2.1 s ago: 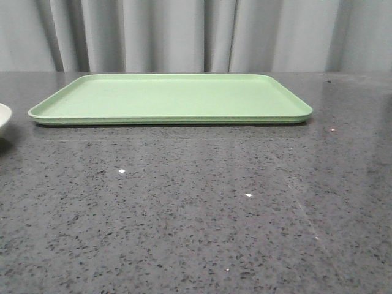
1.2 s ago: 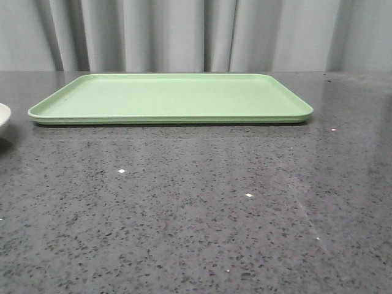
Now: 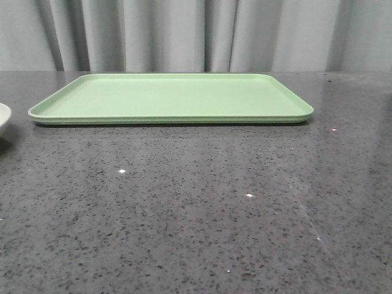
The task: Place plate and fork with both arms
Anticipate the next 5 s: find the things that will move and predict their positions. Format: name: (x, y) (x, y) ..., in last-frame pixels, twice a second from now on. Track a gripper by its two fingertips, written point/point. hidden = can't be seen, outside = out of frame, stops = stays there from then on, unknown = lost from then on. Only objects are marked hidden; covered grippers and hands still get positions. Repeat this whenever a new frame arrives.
cream plate: (4, 118) (4, 118) (4, 118) (4, 118) (4, 118) (3, 117) (3, 116) hidden (52, 17) (142, 34) (180, 54)
yellow fork: hidden hidden hidden hidden hidden hidden hidden hidden (51, 10) (157, 33) (196, 55)
light blue spoon: hidden hidden hidden hidden hidden hidden hidden hidden (15, 9) (128, 30) (171, 52)
robot's left gripper: outside outside outside outside outside outside outside outside outside (87, 24)/(88, 23) (123, 47)/(125, 47)

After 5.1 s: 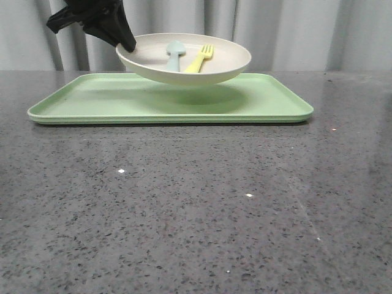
cream plate: (183, 59) (180, 65) (176, 81) (178, 91) stops
yellow fork: (199, 59) (195, 68) (193, 85) (197, 89) stops
light blue spoon: (175, 56) (171, 62) (168, 79) (168, 88) stops
robot's left gripper: (123, 48)/(125, 47) (120, 48)/(121, 47) (114, 51)/(126, 46) (104, 22)/(120, 15) outside outside outside outside stops
robot's right gripper: outside outside outside outside outside outside (197, 7)/(228, 9) (186, 71)/(215, 72) (183, 86)/(207, 86) (183, 85)/(206, 86) (182, 90)/(205, 91)

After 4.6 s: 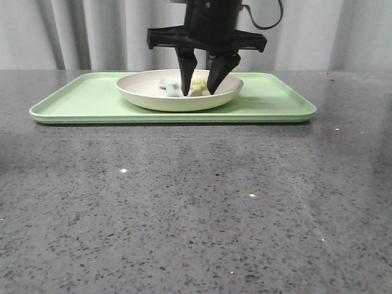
yellow fork: (197, 89) (197, 89) (198, 76) (199, 63) (245, 51) (278, 58) (273, 85) (267, 98) stops
robot's right gripper: (183, 86)/(205, 87) (182, 90)/(204, 91) (189, 94)/(198, 94) (189, 72)/(195, 73) (241, 46)/(247, 47) (278, 69)/(284, 69) (266, 82)/(272, 83) (253, 82)/(275, 85) (266, 58)/(292, 61) (324, 25)/(341, 27) outside

